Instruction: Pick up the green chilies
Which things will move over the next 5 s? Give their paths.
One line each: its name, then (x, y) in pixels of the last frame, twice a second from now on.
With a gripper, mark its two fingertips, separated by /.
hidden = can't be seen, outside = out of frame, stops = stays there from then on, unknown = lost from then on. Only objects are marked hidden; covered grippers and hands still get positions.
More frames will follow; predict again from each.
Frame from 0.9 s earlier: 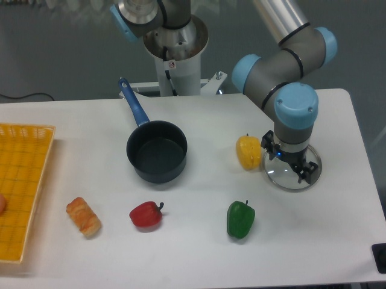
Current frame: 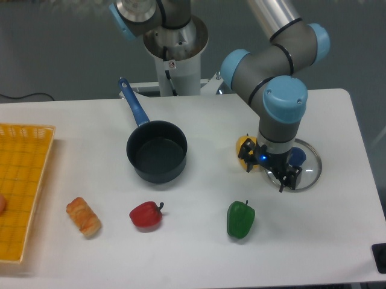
gripper: (280, 189)/(249, 171) (277, 191)/(241, 183) (277, 204)/(241, 200) (269, 225)/(235, 217) (266, 223)/(234, 213) (267, 222)/(235, 212) (264, 222)/(232, 212) (266, 222)/(233, 212) (265, 223)/(233, 213) stops

